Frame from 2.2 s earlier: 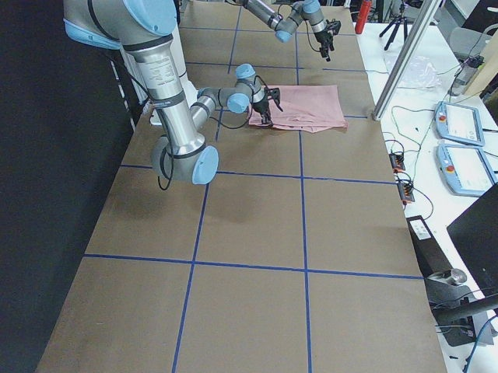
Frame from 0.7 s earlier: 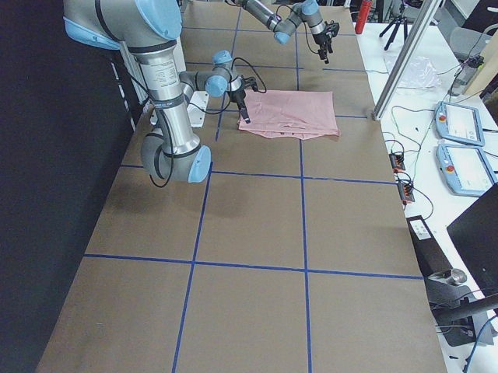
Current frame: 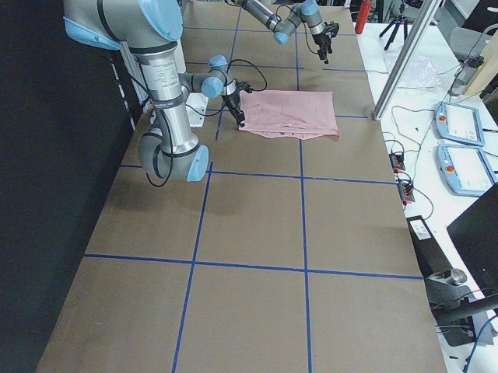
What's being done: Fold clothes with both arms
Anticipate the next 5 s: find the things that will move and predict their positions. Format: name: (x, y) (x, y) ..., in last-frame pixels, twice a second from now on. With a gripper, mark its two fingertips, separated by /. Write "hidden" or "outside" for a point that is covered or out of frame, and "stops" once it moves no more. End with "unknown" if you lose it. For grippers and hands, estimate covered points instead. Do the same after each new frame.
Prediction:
robot's left gripper: (331, 56)/(327, 66) (330, 57)/(326, 66) (328, 57)/(325, 66) (297, 62)/(296, 67) (260, 75)/(261, 80) (241, 88)/(243, 92) (240, 90)/(241, 94) stops
robot's right gripper: (239, 124)/(243, 127) (240, 117)/(244, 122) (247, 106)/(243, 118) (249, 112)/(244, 124) stops

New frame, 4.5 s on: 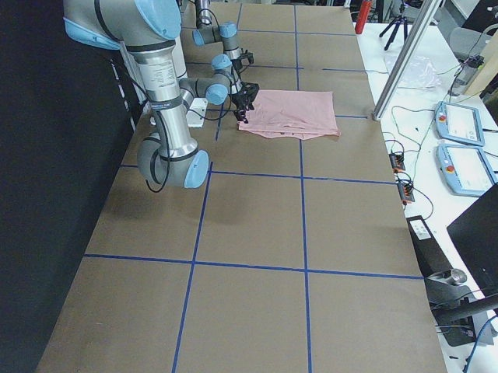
pink shirt: (289, 114) (289, 114) (289, 114) (289, 114) (289, 114) (289, 114) (290, 114) (289, 114) (276, 110) (257, 113) (259, 115)
robot's left gripper: (240, 94)/(241, 94) (241, 94)/(241, 94) (241, 93)/(241, 94) (241, 93)/(241, 93) (241, 93)/(241, 93) (241, 93)/(241, 93) (241, 93)/(241, 93) (240, 91)/(241, 91) (231, 69)/(231, 69) (226, 56)/(226, 56) (247, 67)/(247, 67)
robot's right gripper: (252, 111)/(247, 123) (252, 113)/(247, 124) (251, 120)/(246, 130) (247, 120)/(243, 128) (246, 121)/(242, 128) (246, 123)/(243, 128) (246, 125)/(245, 127) (247, 121)/(246, 122) (237, 99)/(236, 99) (226, 93)/(226, 94) (244, 100)/(243, 101)

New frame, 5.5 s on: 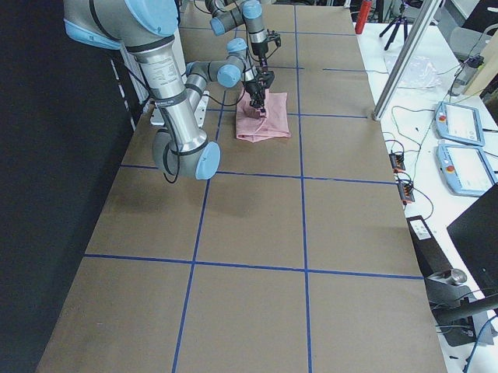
robot's left gripper: (267, 79)/(267, 79) (279, 88)/(279, 88) (283, 87)/(284, 87) (300, 73)/(299, 79) (302, 57)/(299, 66) (307, 17)/(300, 26) outside/(297, 1) outside outside stops
robot's right gripper: (264, 111)/(264, 112) (274, 116)/(274, 117) (281, 117)/(280, 118) (299, 110)/(297, 120) (302, 106)/(302, 119) (311, 130)/(317, 146) (294, 195)/(299, 216) (274, 231)/(274, 257) (261, 240)/(259, 267) stops

